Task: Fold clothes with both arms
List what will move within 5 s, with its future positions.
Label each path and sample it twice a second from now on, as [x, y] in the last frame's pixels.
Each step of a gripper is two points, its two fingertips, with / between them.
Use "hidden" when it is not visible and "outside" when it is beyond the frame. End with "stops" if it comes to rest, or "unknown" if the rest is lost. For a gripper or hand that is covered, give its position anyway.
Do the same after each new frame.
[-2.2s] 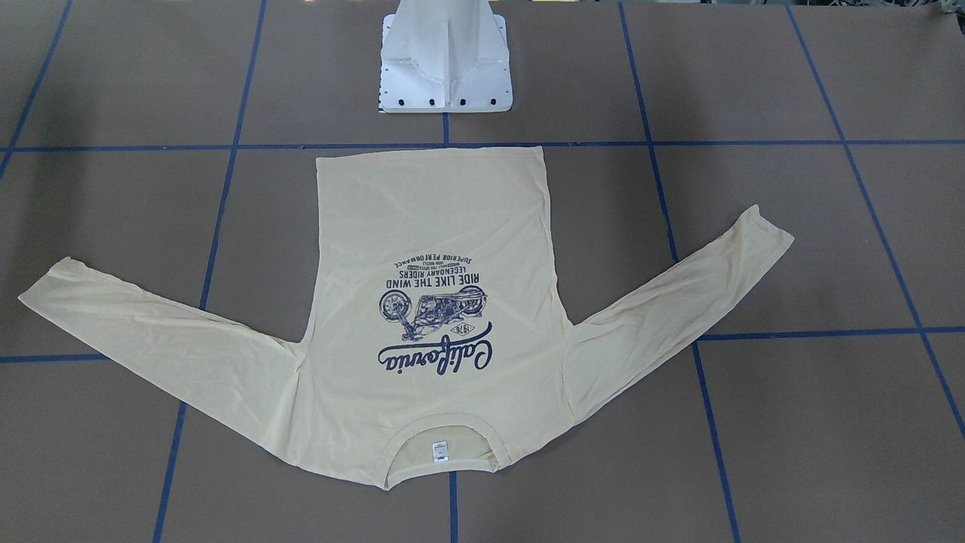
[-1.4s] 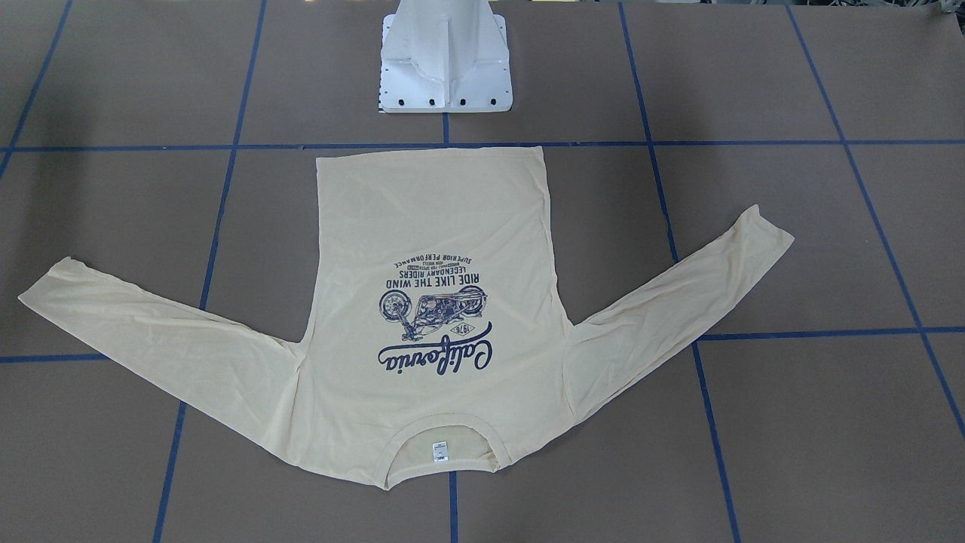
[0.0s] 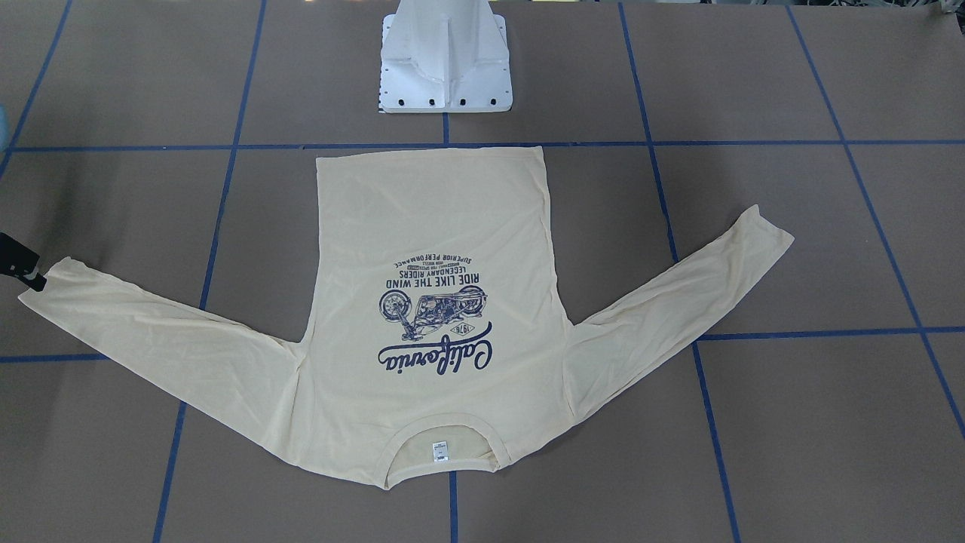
cream long-sleeve printed shirt: [424, 321] [424, 321] [424, 321] [424, 321] [424, 321] [424, 321] [425, 321] [431, 321] [440, 321] [448, 321] [457, 319]
robot's right gripper: [44, 291]/outside [48, 299]/[1, 304] [48, 299]/[13, 303] [45, 297]/[16, 300] [43, 295]/[14, 297] [40, 295]/[19, 297] [39, 297]/[39, 297] [77, 293]/[76, 293] [188, 291]/[187, 291] [354, 282]/[353, 282] [493, 290]/[492, 290]

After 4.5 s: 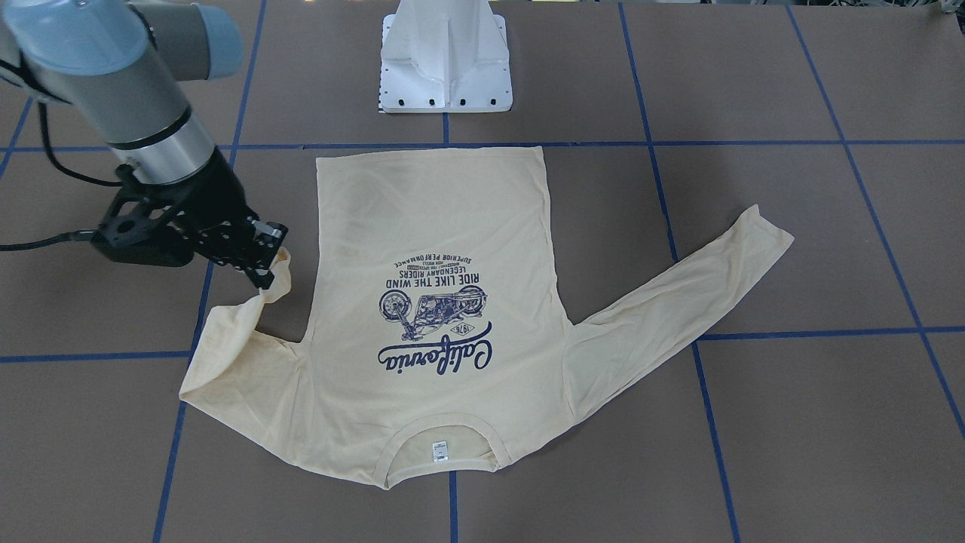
cream long-sleeve printed shirt: [448, 321] [457, 319] [466, 317] stops
robot's left gripper: outside outside outside outside outside [943, 225]/[878, 195] [866, 219]/[811, 193] [825, 225]/[772, 204] [802, 233]/[755, 212] [782, 233]/[738, 213] [764, 230]/[745, 221]
robot's right gripper: [351, 282]/[350, 282] [491, 290]/[490, 290] [560, 296]/[558, 295] [611, 299]/[576, 292] [580, 293]/[516, 279] [431, 274]/[367, 267] [245, 253]/[177, 257] [143, 239]/[76, 249] [130, 236]/[64, 247] stops

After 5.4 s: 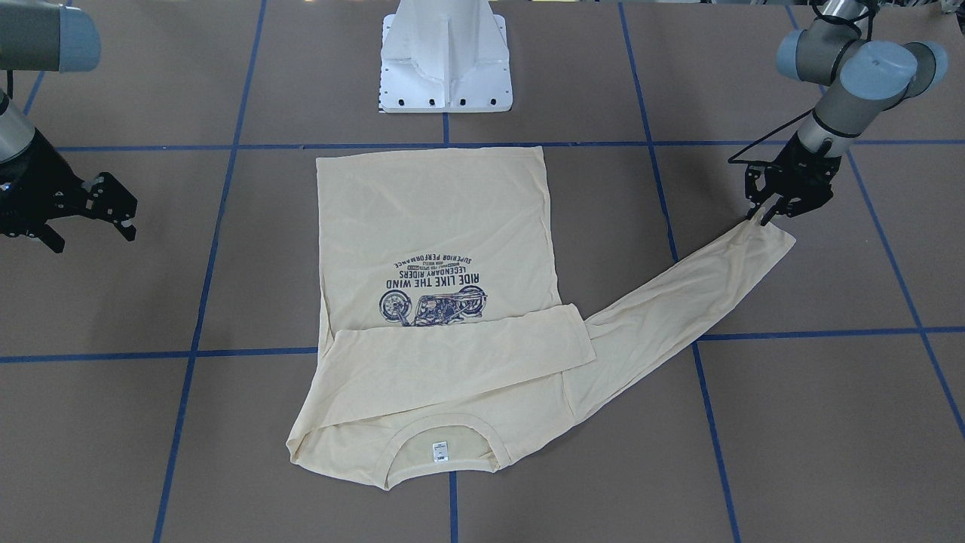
cream long-sleeve printed shirt: [467, 317] [467, 317] [466, 317] [461, 318] [452, 319] [443, 321] stops
robot's left gripper: [763, 224]/[751, 218] [761, 219]/[755, 216] [756, 207]/[754, 207] [713, 226]/[712, 225] [607, 254]/[605, 253] [469, 287]/[467, 287] [359, 282]/[357, 282] [328, 275]/[280, 278] [383, 254]/[317, 249] [496, 211]/[438, 199] [567, 181]/[517, 166]
robot's right gripper: [132, 237]/[66, 248] [132, 237]/[66, 248] [133, 238]/[67, 249] [133, 239]/[67, 250] [134, 240]/[68, 251] [136, 241]/[70, 252] [138, 241]/[72, 252] [140, 241]/[73, 253] [173, 242]/[110, 250] [256, 213]/[200, 217] [312, 165]/[261, 166]

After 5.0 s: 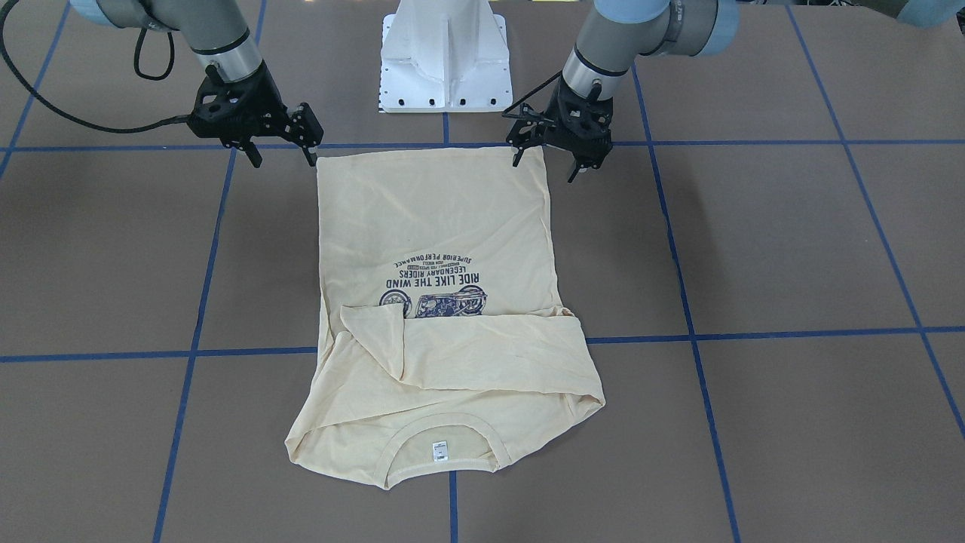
robot's left gripper: [569, 179]/[519, 165] [565, 156]/[521, 149] [553, 154]/[523, 152] [545, 155]/[530, 154] [540, 153]/[525, 152] [545, 153]/[530, 153] [543, 153]/[536, 154] [538, 151]/[537, 151] stops
robot's right gripper: [314, 162]/[263, 163] [327, 142]/[279, 142] [328, 141]/[280, 141] [329, 140]/[280, 141] [328, 140]/[280, 141] [328, 140]/[280, 141] [329, 140]/[281, 140] [330, 145]/[282, 146] [327, 156]/[293, 156] [321, 161]/[306, 161] [325, 163]/[310, 163]

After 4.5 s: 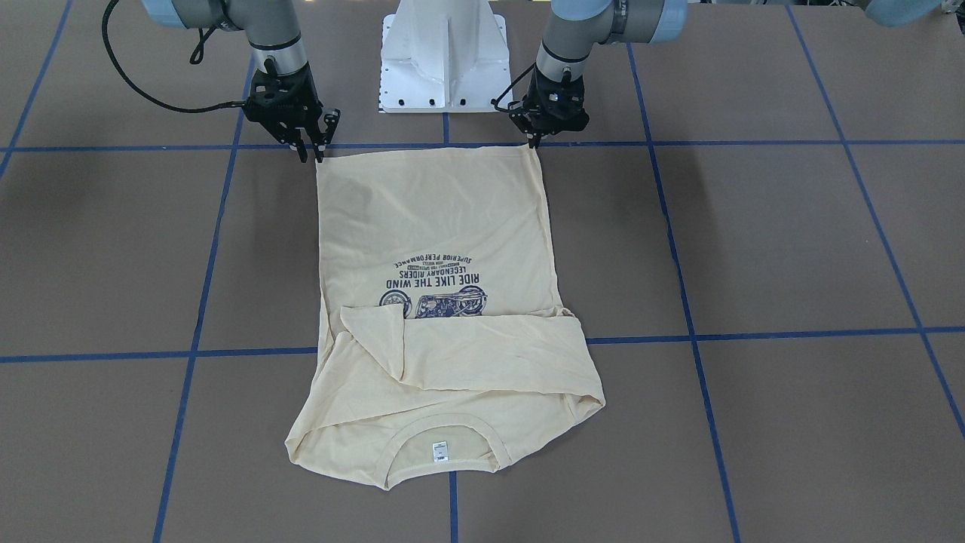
cream long-sleeve printed shirt: [439, 321] [439, 321] [439, 321] [439, 321] [439, 321] [441, 292] [443, 246] [446, 201] [448, 224] [449, 252] [454, 267]
robot's left gripper: [535, 147]/[534, 147] [534, 146]/[534, 146] [534, 146]/[534, 146] [534, 146]/[533, 146] [533, 145]/[533, 145] [533, 144]/[532, 144] [524, 97]/[524, 97] [535, 11]/[535, 11] [542, 99]/[542, 98] [577, 144]/[576, 143] [580, 211]/[580, 211]
robot's right gripper: [320, 161]/[306, 161] [325, 163]/[310, 163] [327, 163]/[312, 162] [326, 162]/[312, 162] [325, 162]/[315, 162] [323, 159]/[323, 159] [324, 108]/[324, 108] [315, 41]/[315, 41] [314, 106]/[313, 106] [316, 150]/[315, 150] [317, 220]/[317, 220]

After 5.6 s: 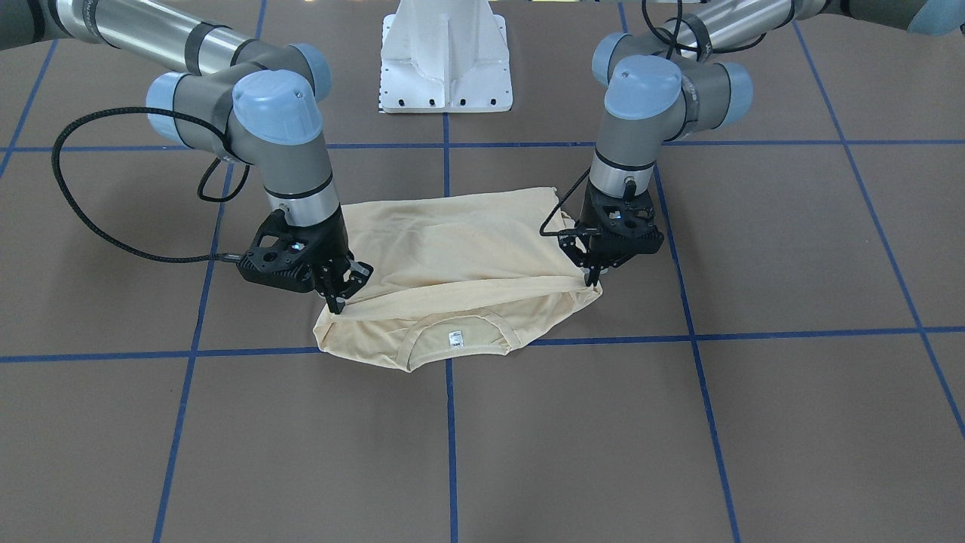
cream long-sleeve printed shirt: [455, 273] [455, 274] [455, 275] [455, 275] [455, 275] [455, 275] [455, 275] [461, 280] [491, 306] [520, 332] [535, 345]
robot's left gripper: [591, 281]/[591, 281] [602, 297]/[580, 294] [631, 254]/[578, 242] [588, 206]/[542, 195] [565, 189]/[525, 178] [561, 190]/[527, 182] [561, 195]/[532, 188] [550, 197]/[549, 197] [589, 232]/[588, 231] [646, 340]/[644, 339] [678, 436]/[674, 435]
robot's right gripper: [337, 307]/[337, 307] [334, 326]/[321, 323] [305, 304]/[250, 301] [274, 295]/[214, 294] stops

